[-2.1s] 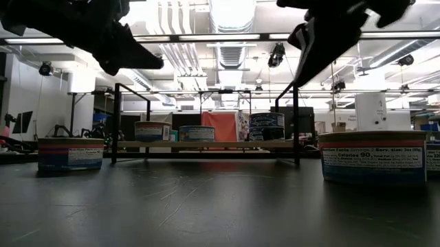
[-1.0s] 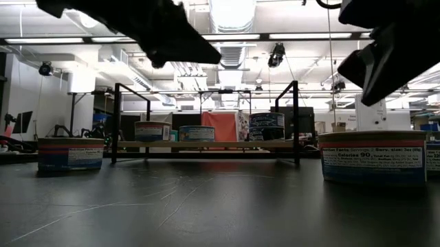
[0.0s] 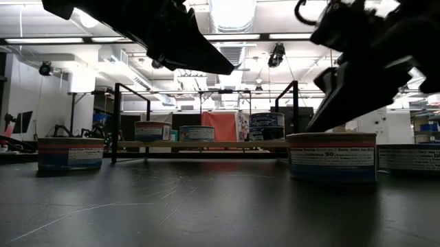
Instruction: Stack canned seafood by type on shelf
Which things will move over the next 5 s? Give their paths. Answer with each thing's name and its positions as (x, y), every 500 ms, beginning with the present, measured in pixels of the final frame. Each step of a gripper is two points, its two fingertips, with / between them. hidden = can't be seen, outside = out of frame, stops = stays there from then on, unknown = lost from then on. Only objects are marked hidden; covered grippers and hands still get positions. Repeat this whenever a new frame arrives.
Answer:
red and blue tuna can: (332, 158) (332, 158) (332, 158) (325, 158) (306, 158) (287, 158) stops
left gripper: (230, 73)/(234, 67) (231, 75)/(234, 69) (252, 71)/(255, 64) (267, 82)/(270, 75) (272, 97)/(274, 91) (276, 112)/(278, 106) (262, 109)/(265, 103) (254, 107)/(257, 100) (254, 111)/(258, 105) (256, 124)/(258, 118) (254, 131)/(257, 124)
right gripper: (305, 134)/(314, 81) (293, 104)/(305, 60) (326, 103)/(329, 60) (332, 108)/(334, 64) (313, 121)/(323, 74) (293, 135)/(312, 84) (300, 123)/(306, 101) (306, 108)/(304, 101) (309, 100)/(306, 94) (313, 108)/(309, 102) (317, 119)/(312, 112)

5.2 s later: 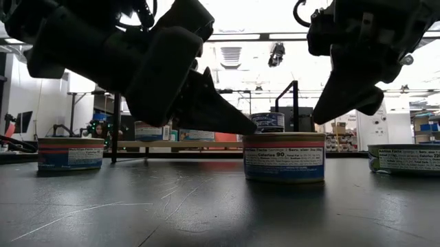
red and blue tuna can: (284, 158) (286, 157) (286, 157) (286, 156) (277, 152) (239, 138) (236, 138) (237, 138) (239, 137) (269, 114) (279, 79)
left gripper: (253, 133)/(256, 127) (255, 133)/(259, 128) (256, 133)/(258, 128) (255, 134)/(258, 128) (252, 140)/(255, 134) (241, 168)/(244, 163) (240, 165)/(244, 160) (245, 159)/(248, 154) (244, 160)/(247, 154) (250, 122)/(253, 116) (242, 77)/(245, 72)
right gripper: (318, 123)/(313, 116) (317, 127)/(310, 104) (317, 133)/(308, 103) (320, 147)/(310, 112) (318, 145)/(308, 109) (309, 134)/(303, 97) (275, 130)/(270, 105) (263, 133)/(242, 120) (255, 136)/(242, 134) (287, 114)/(274, 109) (294, 83)/(283, 73)

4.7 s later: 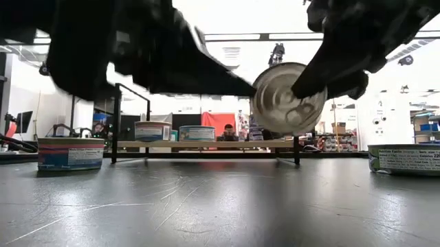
red and blue tuna can: (289, 99) (273, 65) (256, 32) (239, 1) (235, 1) (232, 0) (229, 3) (213, 11) (198, 15) (172, 10) (151, 6)
left gripper: (253, 95)/(256, 90) (234, 65)/(237, 59) (216, 34)/(218, 29) (199, 9)/(202, 4) outside outside (225, 5)/(221, 0) (214, 17)/(212, 0) (203, 24)/(200, 0) (176, 17)/(174, 0) (154, 12)/(154, 0)
right gripper: (307, 100)/(294, 93) (285, 71)/(276, 60) (262, 41)/(258, 26) (237, 13)/(239, 0) (236, 6)/(238, 0) (235, 3)/(237, 0) (233, 17)/(238, 0) (233, 20)/(242, 0) (232, 16)/(247, 0) (229, 5)/(247, 0) (218, 4)/(233, 0)

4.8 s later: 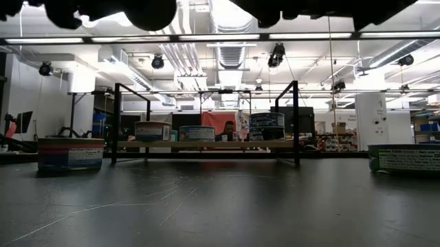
red and blue tuna can: (150, 5) (151, 9) (153, 13) (154, 19) (156, 25) (167, 31) (182, 38) (180, 40) (175, 51) (167, 55) (160, 63)
left gripper: (154, 10)/(153, 0) (155, 15)/(155, 0) (155, 19)/(156, 0) (155, 25)/(158, 3) (155, 31)/(160, 10) (151, 20)/(153, 7) (142, 1)/(137, 0) (135, 0)/(128, 0) (120, 0)/(117, 0) (120, 0)/(117, 0) (110, 0)/(107, 0)
right gripper: (227, 0)/(244, 0) (206, 9)/(217, 0) (185, 18)/(191, 0) (169, 27)/(172, 2) (164, 32)/(169, 10) (172, 38)/(177, 21) (186, 45)/(190, 29) (183, 47)/(187, 31) (179, 58)/(183, 41) (170, 62)/(174, 46) (163, 69)/(166, 54)

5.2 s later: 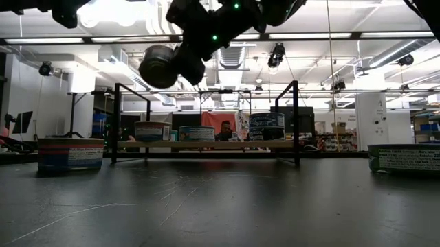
red and blue tuna can: (159, 67) (159, 75) (155, 73) (152, 72) (152, 86) (155, 92) (159, 99) (162, 105) (160, 105) (157, 105) (156, 105)
right gripper: (162, 73)/(165, 58) (162, 82)/(165, 67) (158, 80)/(163, 65) (155, 78)/(161, 63) (155, 92)/(159, 77) (158, 99)/(161, 83) (161, 105)/(163, 90) (164, 112)/(165, 96) (162, 112)/(163, 96) (161, 111)/(160, 96) (161, 112)/(158, 97)

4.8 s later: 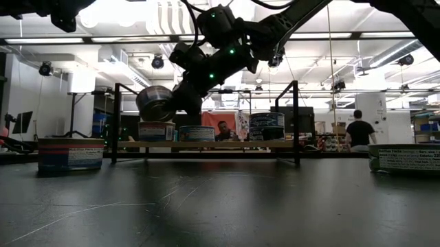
left gripper: (104, 0)/(101, 0) (104, 0)/(101, 0) (104, 0)/(101, 0) (104, 0)/(101, 0) (104, 0)/(101, 0) (104, 0)/(101, 0) (104, 0)/(101, 0) (103, 1)/(101, 0) (109, 3)/(106, 0) (116, 14)/(116, 9) (132, 47)/(133, 41)
right gripper: (160, 111)/(157, 96) (161, 114)/(159, 98) (164, 115)/(163, 99) (165, 119)/(162, 100) (165, 122)/(161, 100) stops

